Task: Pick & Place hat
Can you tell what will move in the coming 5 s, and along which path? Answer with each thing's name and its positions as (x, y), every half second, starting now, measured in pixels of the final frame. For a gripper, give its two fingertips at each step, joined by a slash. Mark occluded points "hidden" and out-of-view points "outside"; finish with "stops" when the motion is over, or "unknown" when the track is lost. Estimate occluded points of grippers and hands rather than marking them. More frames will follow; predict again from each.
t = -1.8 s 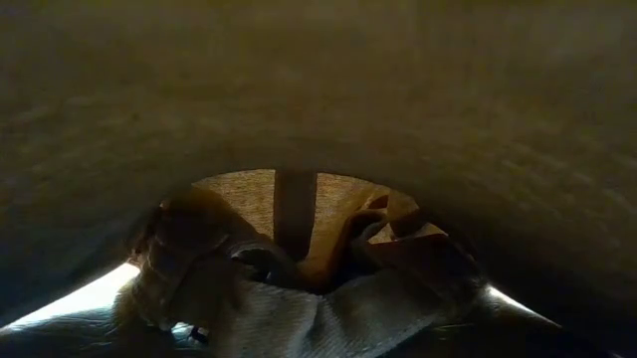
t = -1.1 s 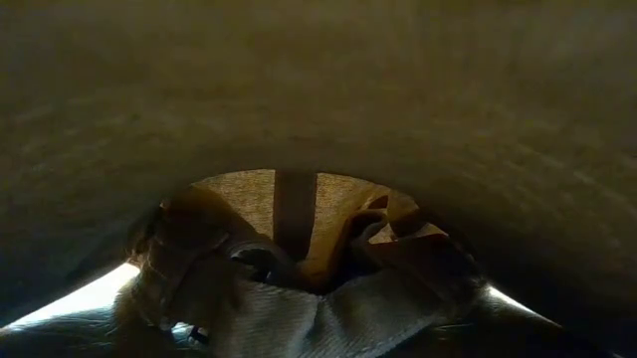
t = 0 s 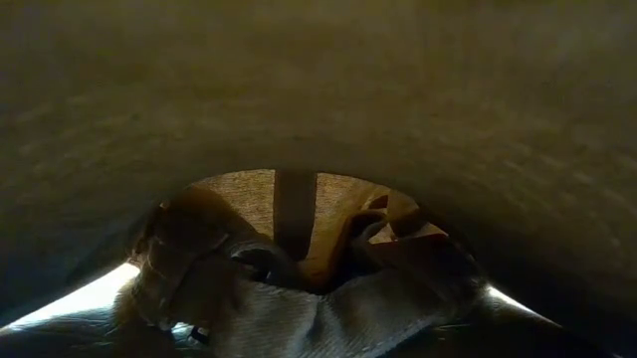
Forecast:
tan baseball cap: hidden hidden hidden hidden hidden hidden hidden hidden (343, 30) (327, 46) (325, 58)
fuzzy beige baseball cap: (318, 179) (318, 179) (318, 179) (318, 179) (320, 179) (325, 179) (350, 186) (403, 204) (457, 221) (468, 225) (468, 225)
right gripper: outside outside outside outside outside outside outside outside (419, 69)/(419, 98) (397, 76)/(395, 129) (359, 69)/(353, 131)

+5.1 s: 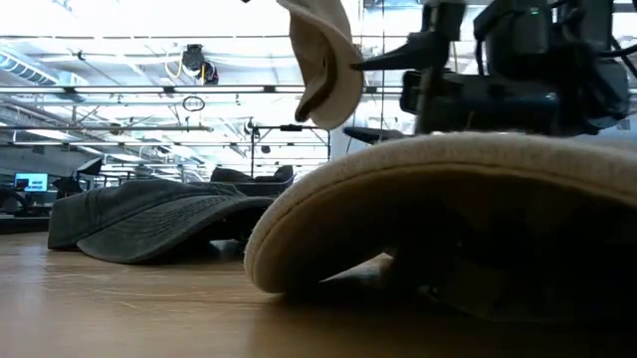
tan baseball cap: (325, 60) (302, 68) (283, 82) (314, 100) (285, 139) (256, 178) (246, 199) (263, 193) (277, 189) (279, 189) (282, 193)
dark grey baseball cap: (167, 220) (167, 220) (167, 220) (166, 220) (159, 220) (152, 220) (153, 220) (169, 222) (181, 223) (181, 223) (175, 223)
left gripper: outside outside outside (303, 37)/(297, 38) (247, 99)/(247, 98) (191, 160)/(197, 159) (168, 189)/(180, 187) (195, 170)/(213, 167) (218, 156)/(242, 151) (224, 159)/(246, 153) (229, 158)/(246, 154)
right gripper: (350, 67)/(343, 130) (347, 65)/(340, 123) (362, 85)/(354, 140) (400, 134)/(394, 159) (384, 131)/(382, 150) (369, 129)/(371, 140) (360, 130)/(365, 136) (361, 136)/(368, 141) (359, 141)/(366, 143) (363, 153)/(350, 151) (378, 178)/(348, 174)

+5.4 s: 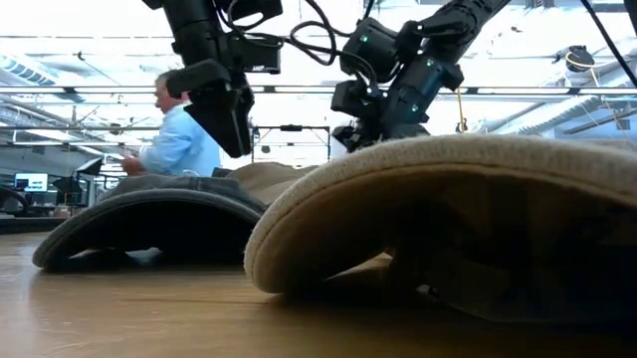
tan baseball cap: (289, 202) (317, 177) (354, 103) (410, 149) (415, 169) (418, 172) (418, 172) (418, 172) (418, 172) (418, 172) (406, 167)
dark grey baseball cap: (163, 224) (204, 223) stops
left gripper: (236, 157)/(247, 154) (237, 92)/(247, 83) (215, 62)/(227, 49) stops
right gripper: (366, 187)/(356, 184) (359, 140)/(353, 135) (388, 83)/(381, 79) (414, 136)/(406, 133) (425, 153)/(413, 148) (436, 150)/(417, 142) (424, 124)/(413, 117) (415, 134)/(405, 127) (415, 155)/(402, 147) (417, 164)/(401, 156) (415, 170)/(401, 164)

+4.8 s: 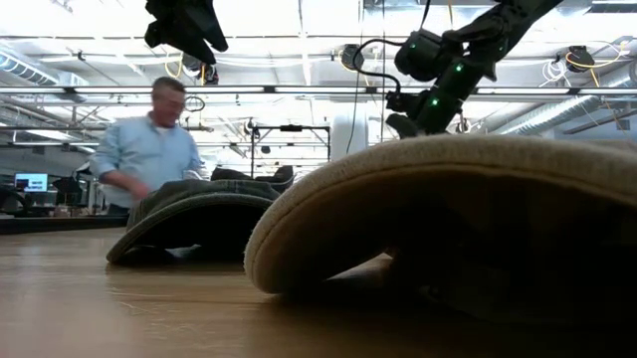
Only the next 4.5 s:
tan baseball cap: (418, 172) (394, 161) stops
dark grey baseball cap: (204, 223) (204, 223) (204, 223) (204, 223) (204, 223) (204, 223) (215, 223) (232, 223) (250, 224) (317, 177)
fuzzy beige baseball cap: (468, 225) (468, 225) (468, 225) (468, 225) (468, 225) (468, 225) (474, 225) (484, 225) (494, 226) (530, 228)
left gripper: (213, 65)/(226, 51) (213, 65)/(226, 51) (213, 64)/(226, 51) (214, 63)/(227, 49) (172, 109)/(189, 94) (132, 173)/(149, 150) (135, 198)/(151, 171) (154, 205)/(170, 180) (172, 212)/(188, 188) (247, 153)/(258, 138)
right gripper: (418, 169)/(400, 161) (414, 170)/(403, 165) (422, 157)/(406, 149) (413, 126)/(406, 122) (404, 116)/(398, 112) (402, 112)/(396, 107) stops

